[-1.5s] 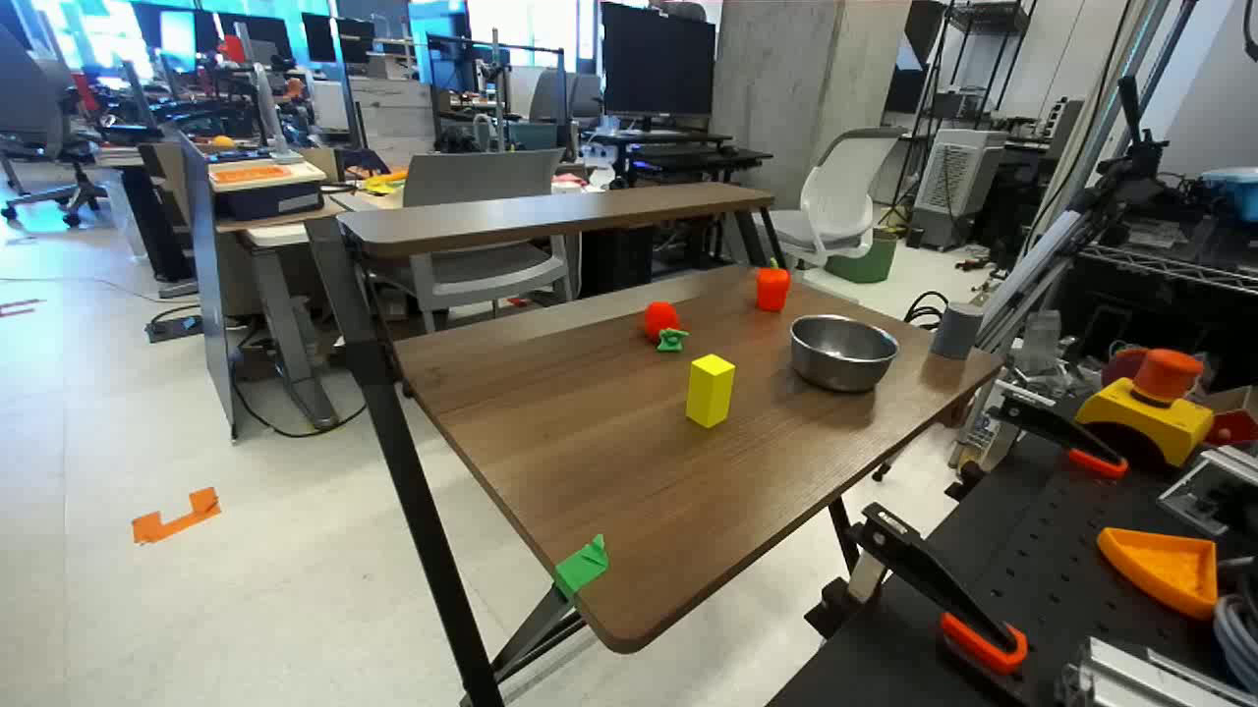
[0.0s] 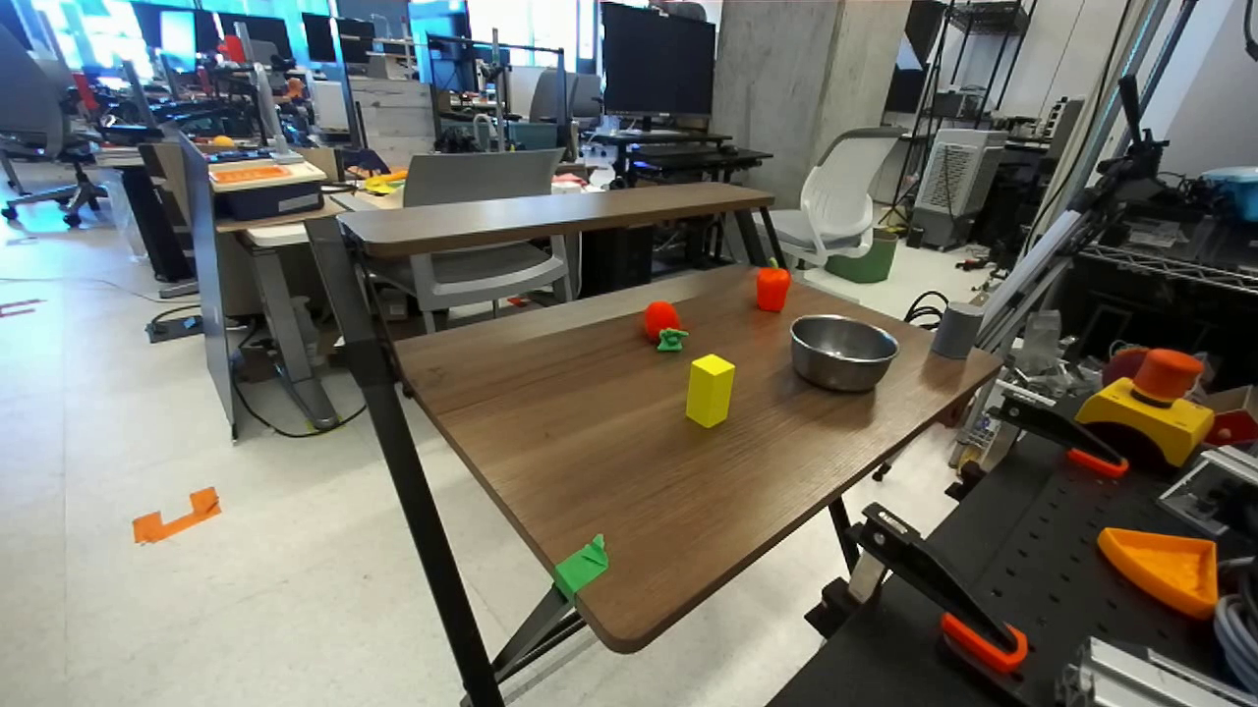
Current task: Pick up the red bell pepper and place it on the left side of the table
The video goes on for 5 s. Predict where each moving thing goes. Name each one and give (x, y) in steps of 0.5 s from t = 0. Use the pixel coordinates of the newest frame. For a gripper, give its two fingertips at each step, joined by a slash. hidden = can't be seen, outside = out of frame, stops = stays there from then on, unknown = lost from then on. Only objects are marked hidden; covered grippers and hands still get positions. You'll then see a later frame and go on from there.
red bell pepper: (773, 289) (773, 289) (773, 289) (773, 289) (773, 289) (773, 289) (759, 271) (674, 227) (593, 308) (595, 412) (636, 460)
robot gripper: outside outside (792, 177)/(869, 173) (759, 232)/(832, 234) (750, 263)/(817, 267) (751, 285)/(799, 282) (743, 271)/(780, 269) (658, 225)/(699, 219) (577, 311)/(622, 289) (583, 424)/(623, 382) (625, 474)/(662, 417)

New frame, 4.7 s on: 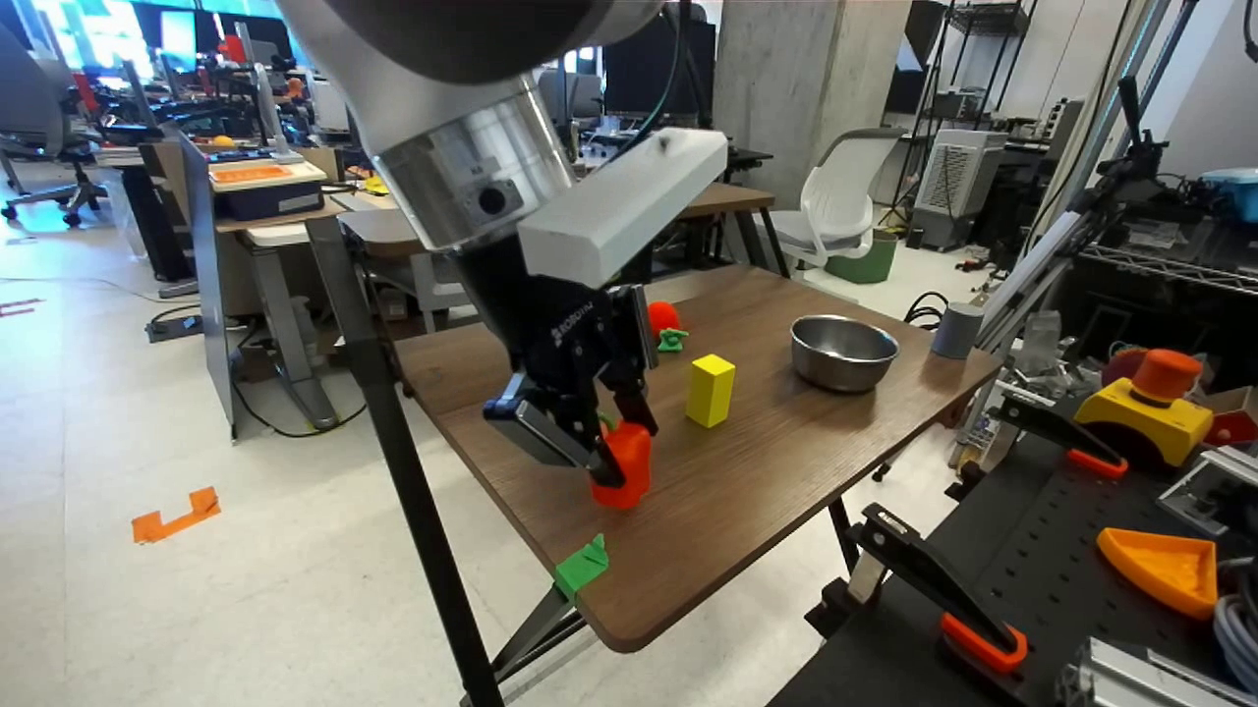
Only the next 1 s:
red bell pepper: (621, 465) (649, 455) (676, 445)
robot gripper: (613, 481)/(647, 430) (634, 468)/(675, 405) (656, 455)/(704, 380)

